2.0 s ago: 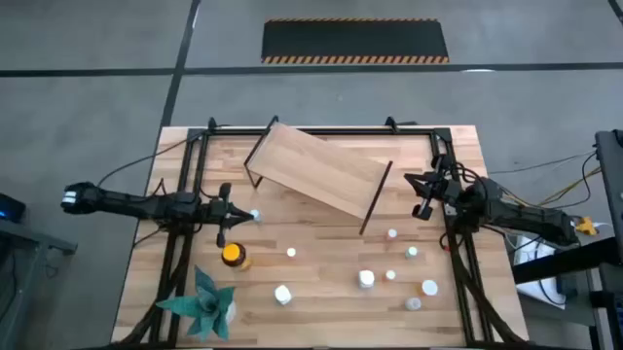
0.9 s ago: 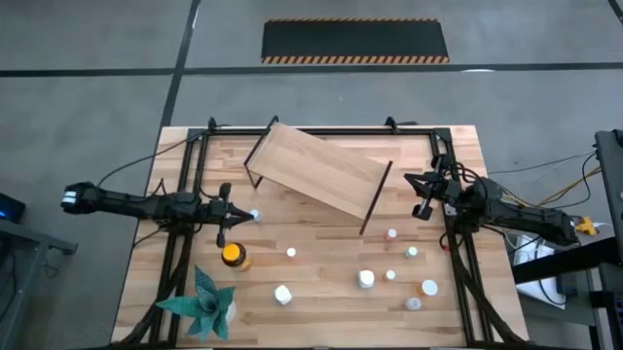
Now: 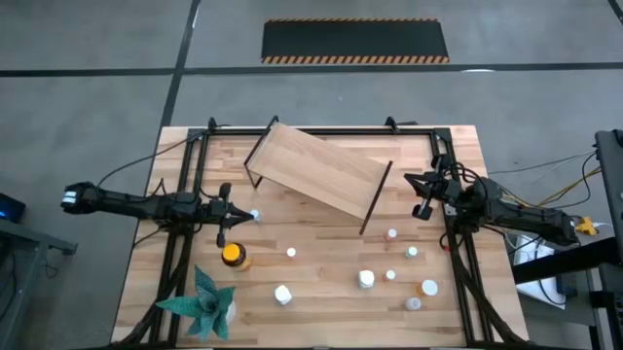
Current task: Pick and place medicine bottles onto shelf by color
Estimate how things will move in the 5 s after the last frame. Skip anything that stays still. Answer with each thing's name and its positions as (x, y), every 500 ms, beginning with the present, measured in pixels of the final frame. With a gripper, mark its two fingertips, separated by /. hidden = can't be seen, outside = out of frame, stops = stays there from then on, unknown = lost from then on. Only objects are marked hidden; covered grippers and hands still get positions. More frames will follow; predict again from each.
robot's left gripper: (254, 218)/(254, 218) (254, 218)/(254, 218) (254, 218)/(254, 218) (254, 218)/(254, 218) (254, 216)/(254, 216) (240, 195)/(240, 195) (232, 196)/(232, 196) (227, 189)/(227, 189) stops
robot's right gripper: (397, 177)/(397, 177) (397, 177)/(397, 177) (397, 177)/(397, 177) (397, 177)/(397, 177) (397, 177)/(397, 177) (398, 179)/(398, 179) (399, 177)/(399, 177) (397, 173)/(397, 173) (381, 191)/(381, 191) (349, 197)/(349, 197) (315, 211)/(315, 211)

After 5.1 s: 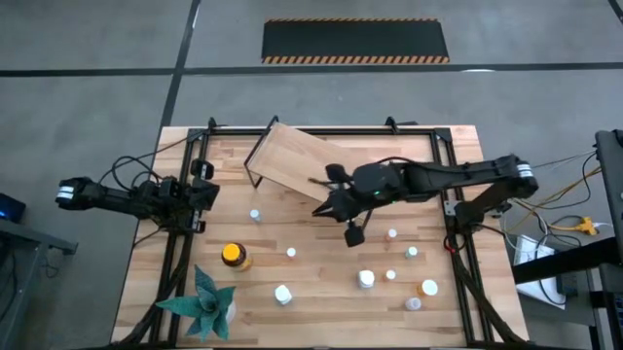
robot's right gripper: (311, 215)/(311, 215) (293, 235)/(292, 232) (294, 253)/(291, 237) (291, 256)/(288, 239) (288, 259)/(285, 244) (291, 258)/(288, 246) (288, 253)/(286, 248) (297, 203)/(297, 196) (320, 153)/(323, 148) (323, 154)/(327, 147) (320, 151)/(326, 140)

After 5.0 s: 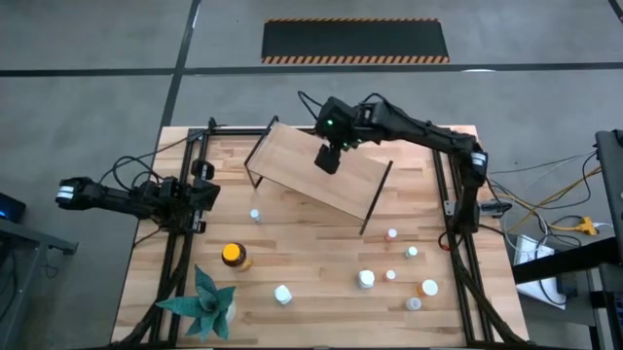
brown bottle with yellow cap: (236, 257) (236, 257) (236, 257) (236, 257) (236, 257) (236, 257) (236, 257) (236, 257) (244, 257) (263, 257) (285, 243)
robot's left gripper: (228, 190)/(228, 190) (226, 190)/(226, 190) (244, 187)/(244, 187) (283, 208)/(283, 208) (244, 248)/(244, 248) (235, 253)/(238, 255) (218, 249)/(236, 259) (222, 245)/(240, 255) (226, 249)/(238, 256) (238, 256)/(247, 266) (275, 223)/(280, 236)
robot's right gripper: (320, 151)/(326, 140) (331, 237)/(330, 224) (358, 257)/(355, 247) (363, 255)/(361, 246) stops

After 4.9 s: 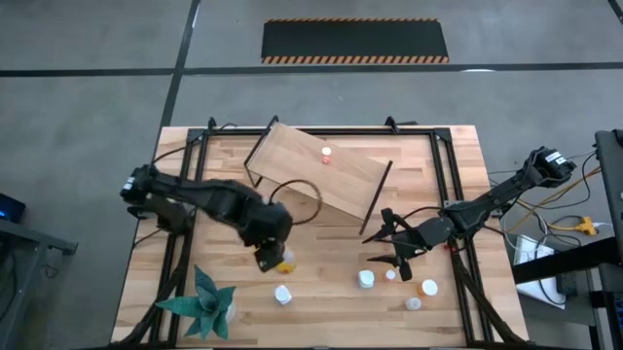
brown bottle with yellow cap: (278, 258) (311, 187) (296, 160) (283, 150) (273, 155) (273, 155) (272, 155) (271, 154) (271, 153) (273, 146) (278, 134)
robot's left gripper: (267, 234)/(272, 247) (294, 168)/(299, 181) (279, 145)/(286, 157) (268, 135)/(275, 146) (265, 134)/(274, 146) (264, 136)/(273, 147) (263, 132)/(274, 147) (274, 146)/(282, 164) (268, 180)/(270, 187) (268, 156)/(269, 156) (272, 143)/(273, 143)

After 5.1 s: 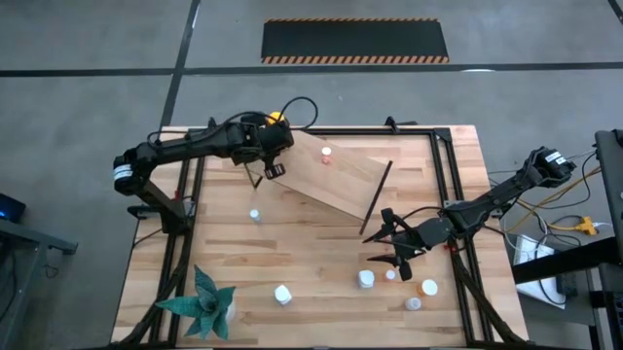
white square medicine bottle: (366, 279) (366, 279) (366, 279) (366, 279) (366, 279) hidden hidden hidden hidden hidden (337, 184)
robot's left gripper: (274, 142)/(274, 142) (289, 162)/(289, 163) (319, 232)/(319, 233) (315, 228)/(315, 228) (304, 234)/(304, 235) (292, 244)/(292, 245) stops
robot's right gripper: (366, 258)/(362, 243) (366, 258)/(362, 243) (374, 278)/(368, 262) (366, 287)/(368, 271) (365, 279)/(380, 269) (359, 282)/(376, 271) (359, 282)/(372, 275) (361, 285)/(369, 278) (355, 284)/(357, 271) (341, 225)/(343, 213) (340, 186)/(341, 176)

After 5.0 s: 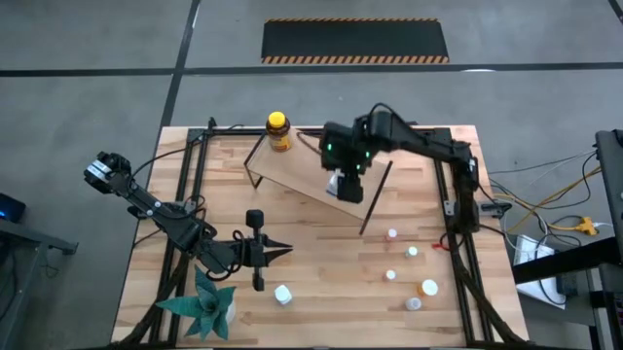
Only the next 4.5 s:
robot's right gripper: (340, 186)/(341, 176) (341, 182)/(342, 173) (342, 186)/(344, 176) (342, 188)/(344, 174) (341, 187)/(343, 174) (333, 188)/(334, 178) (339, 199)/(339, 199) (339, 178)/(339, 178) (339, 168)/(339, 168) (340, 167)/(340, 167)

